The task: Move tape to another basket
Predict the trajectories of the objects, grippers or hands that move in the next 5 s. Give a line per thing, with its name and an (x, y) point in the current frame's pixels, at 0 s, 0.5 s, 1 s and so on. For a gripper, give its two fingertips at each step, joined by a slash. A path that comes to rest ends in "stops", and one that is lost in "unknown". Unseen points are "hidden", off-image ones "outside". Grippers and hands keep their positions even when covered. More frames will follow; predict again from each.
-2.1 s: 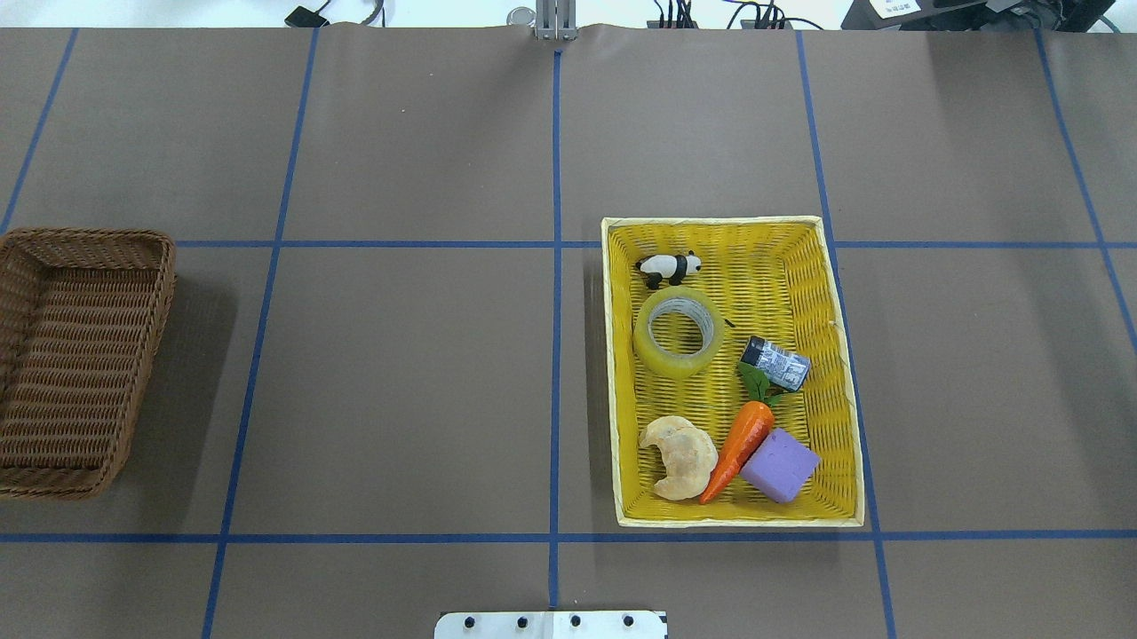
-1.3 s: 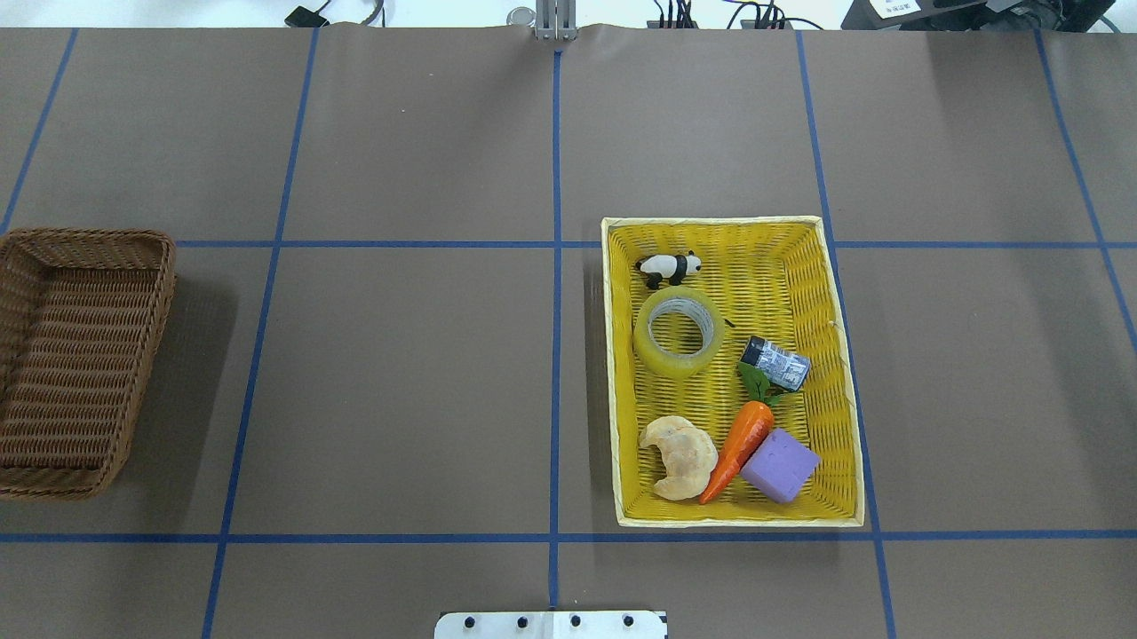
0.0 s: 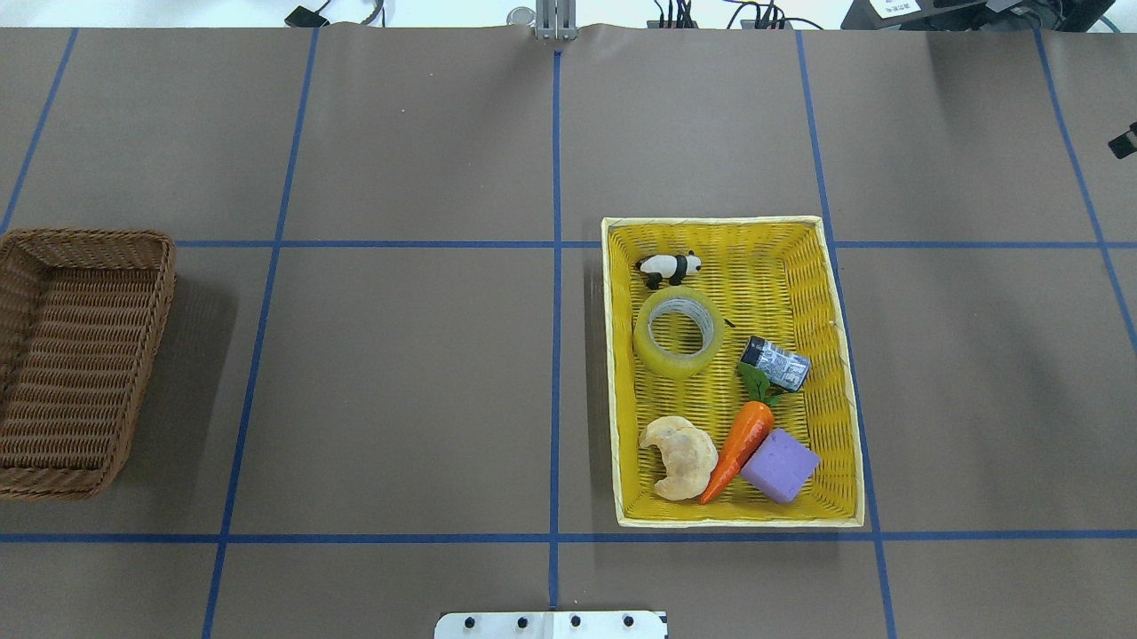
yellow tape roll: (679, 332) (679, 332) (679, 332) (679, 332) (679, 332) (679, 316) (679, 295) (656, 258) (585, 209) (510, 175) (460, 167)
robot's left gripper: outside outside outside outside outside outside outside outside outside outside (45, 87)/(89, 115)
robot's right gripper: (1113, 151)/outside (918, 187)/(971, 156) (746, 254)/(804, 226) (672, 309)/(732, 290) (681, 327)/(733, 306) (699, 328)/(728, 315) (709, 303)/(722, 297) (687, 252)/(702, 248) (616, 203)/(632, 201) (530, 174)/(546, 174) (489, 167)/(506, 166)

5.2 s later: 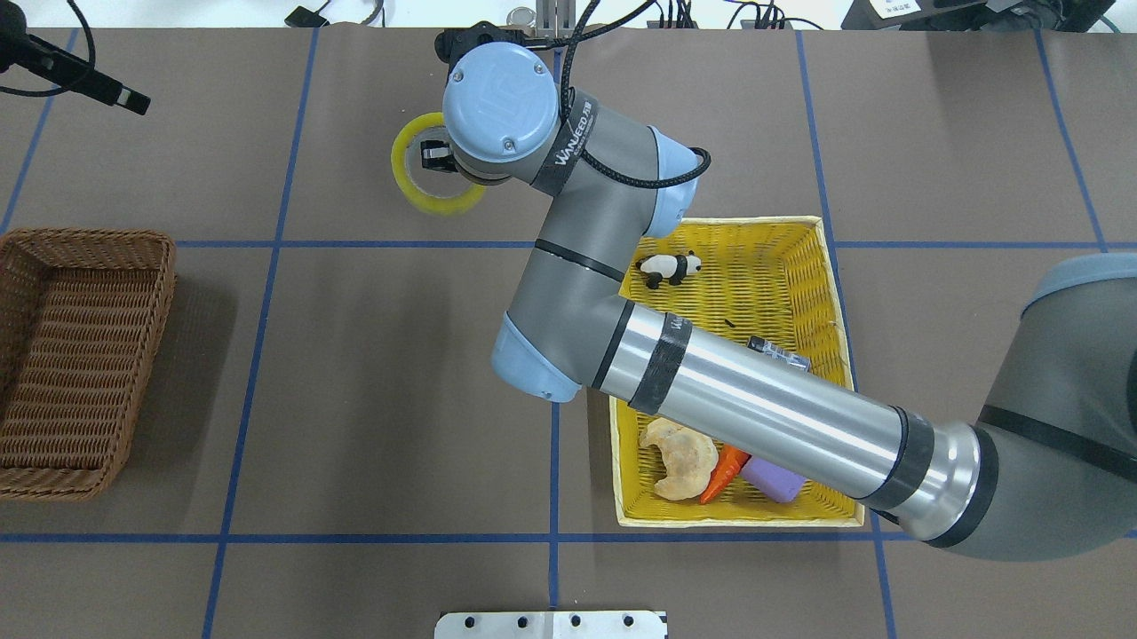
yellow tape roll: (441, 163) (402, 175) (366, 182) (338, 180) (327, 176) (326, 176) (344, 166) (355, 162) (354, 163) (311, 156) (220, 156)
robot's left gripper: (107, 83)/(146, 106) (210, 82)/(239, 100) (278, 92)/(306, 108) (307, 107)/(333, 124) (313, 116)/(338, 134) (322, 127)/(339, 139) (323, 128)/(339, 140) (322, 130)/(337, 141) (318, 131)/(333, 142) (284, 127)/(300, 135) (183, 128)/(199, 125)
robot's right gripper: (476, 167)/(493, 167) (443, 178)/(460, 178) (409, 181)/(427, 180) (383, 177)/(401, 176) (372, 173)/(390, 172) (373, 174)/(391, 173) (359, 188)/(414, 184) (351, 197)/(433, 191) (393, 184)/(474, 176) (544, 127)/(616, 122) (723, 81)/(794, 73)

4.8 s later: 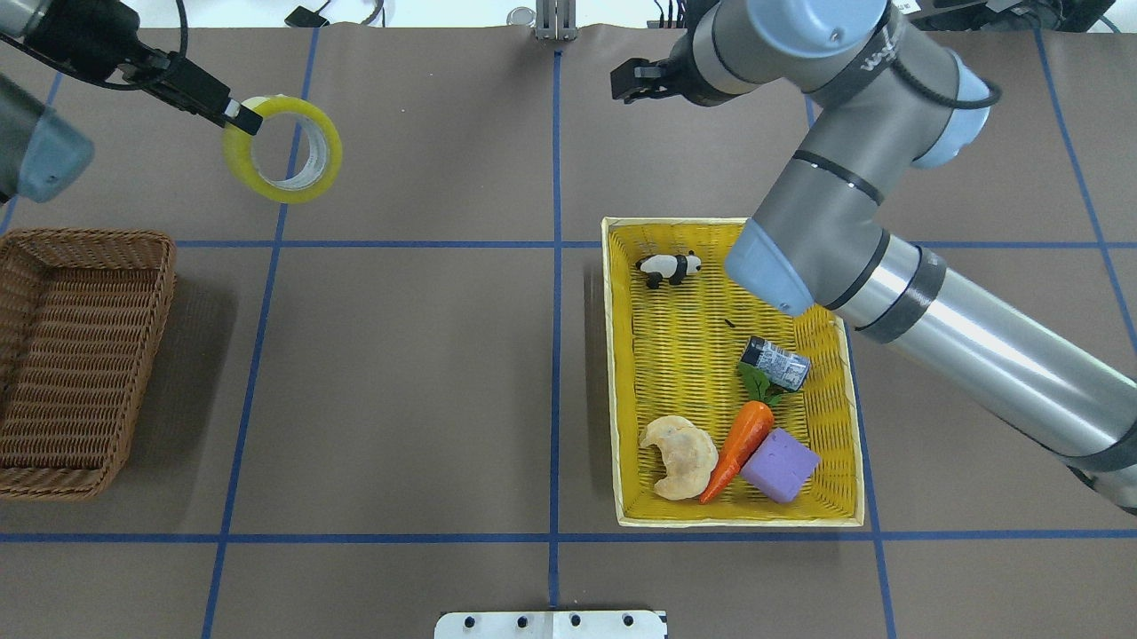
yellow tape roll: (284, 151) (147, 169) (47, 227) (13, 273) (10, 282) (58, 305) (113, 328) stops
robot's left gripper: (238, 124)/(255, 126) (98, 152)/(111, 143) outside/(2, 210) outside outside outside outside outside outside outside outside
robot's right gripper: (636, 96)/(707, 92) (822, 67)/(891, 53) (1022, 54)/(1094, 35) outside outside outside outside outside outside outside outside

